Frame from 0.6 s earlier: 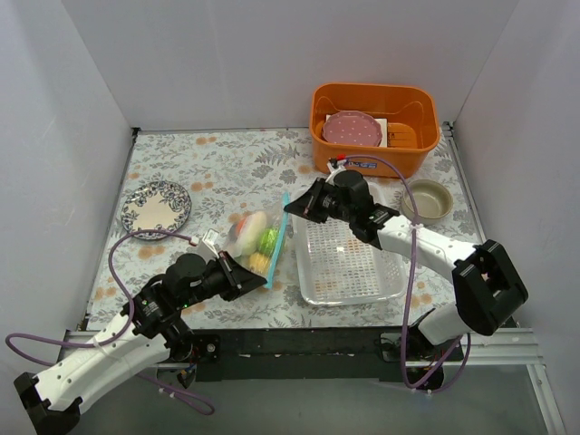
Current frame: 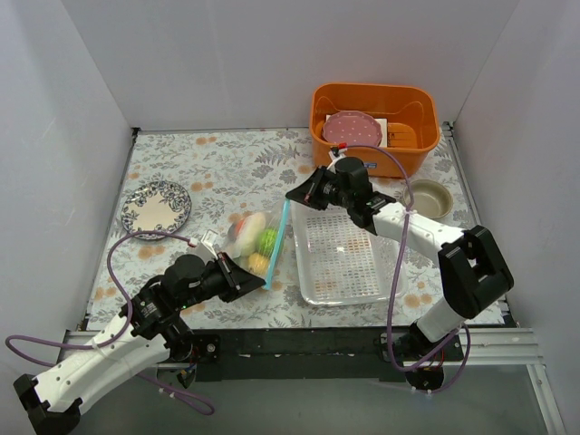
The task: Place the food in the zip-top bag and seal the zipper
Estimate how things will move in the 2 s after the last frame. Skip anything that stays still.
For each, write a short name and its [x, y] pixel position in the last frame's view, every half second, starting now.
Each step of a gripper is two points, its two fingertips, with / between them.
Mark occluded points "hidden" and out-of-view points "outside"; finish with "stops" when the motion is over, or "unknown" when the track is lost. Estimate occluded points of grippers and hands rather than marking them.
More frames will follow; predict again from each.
robot's left gripper: [264, 282]/[265, 281] [262, 289]/[269, 283] [249, 263]/[272, 251] [236, 218]/[267, 207] [201, 192]/[228, 177]
robot's right gripper: [290, 193]/[290, 193] [290, 182]/[299, 187] [305, 193]/[320, 198] [330, 222]/[352, 224] [392, 204]/[417, 213]

